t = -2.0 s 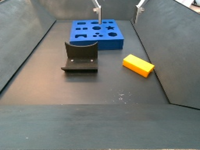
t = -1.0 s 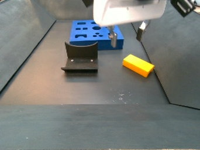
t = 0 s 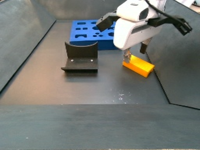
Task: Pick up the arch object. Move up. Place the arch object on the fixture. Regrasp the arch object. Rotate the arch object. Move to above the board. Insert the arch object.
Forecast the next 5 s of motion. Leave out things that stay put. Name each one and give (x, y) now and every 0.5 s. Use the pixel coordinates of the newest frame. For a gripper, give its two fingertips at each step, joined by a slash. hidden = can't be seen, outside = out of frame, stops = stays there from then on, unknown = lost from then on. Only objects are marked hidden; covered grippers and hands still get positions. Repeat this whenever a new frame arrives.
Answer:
yellow arch block: (138, 65) (138, 65) (138, 65) (139, 65) (139, 65) (140, 62) (142, 55) (144, 47) (146, 39) (149, 28) (148, 18)
gripper: (128, 61)/(141, 53) (127, 66)/(139, 58) (131, 68)/(138, 63) (132, 67)/(137, 63) (132, 67)/(137, 63) (133, 64)/(138, 60) (134, 57)/(140, 53) (135, 50)/(141, 46) (137, 41)/(143, 37) (140, 31)/(146, 28) (140, 19)/(147, 17)

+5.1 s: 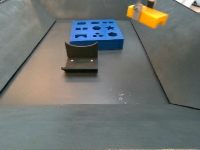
yellow arch block: (147, 16) (137, 14) (127, 13) (119, 12) (113, 13) (108, 14) (102, 14) (95, 14) (91, 14) (89, 20) (89, 35)
gripper: (138, 18)/(146, 16) (127, 15)/(137, 15) (118, 13)/(129, 14) (110, 13)/(121, 14) (105, 14)/(117, 15) (100, 13)/(112, 14) (95, 13)/(107, 13) (89, 13)/(101, 13) (84, 13)/(96, 14) (84, 18)/(95, 19) (84, 33)/(95, 32)

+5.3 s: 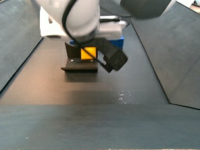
yellow arch block: (89, 44) (82, 53) stops
gripper: (83, 42)/(93, 41) (76, 49)/(94, 49) (72, 41)/(95, 42) (69, 29)/(94, 28) (65, 11)/(91, 10) (65, 5)/(91, 3) (65, 7)/(91, 4) (65, 7)/(92, 4) (65, 5)/(93, 4) (65, 4)/(93, 3) (68, 16)/(95, 14)

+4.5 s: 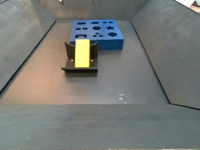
yellow arch block: (82, 53) (82, 53) (82, 53) (82, 53) (83, 53) (85, 51) (95, 40) (108, 26) (126, 10) (141, 2) (142, 4)
gripper: (65, 4)/(93, 3) (68, 16)/(95, 14) (71, 33)/(95, 30) (71, 44)/(94, 42) (71, 51)/(94, 49) (80, 48)/(90, 47) (89, 37)/(100, 36) (101, 22)/(113, 22) (118, 6)/(131, 5) outside outside

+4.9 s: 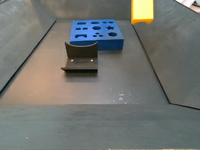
yellow arch block: (142, 3) (139, 6) (140, 6) (141, 7) (141, 7) (141, 7) (141, 7) (141, 7) (141, 6) (141, 6) (141, 8)

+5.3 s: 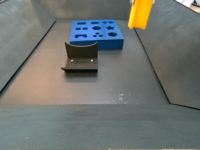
yellow arch block: (141, 11) (139, 22) (136, 33) (135, 41) (134, 49) (134, 51) stops
gripper: (148, 3)/(135, 2) (144, 18)/(132, 18) (141, 29)/(130, 29) (139, 38)/(128, 38) (143, 42)/(121, 42) (146, 31)/(122, 30) (146, 29)/(124, 30) (143, 28)/(127, 32) (139, 26)/(131, 34) (135, 26)/(135, 35) (131, 25)/(140, 35)

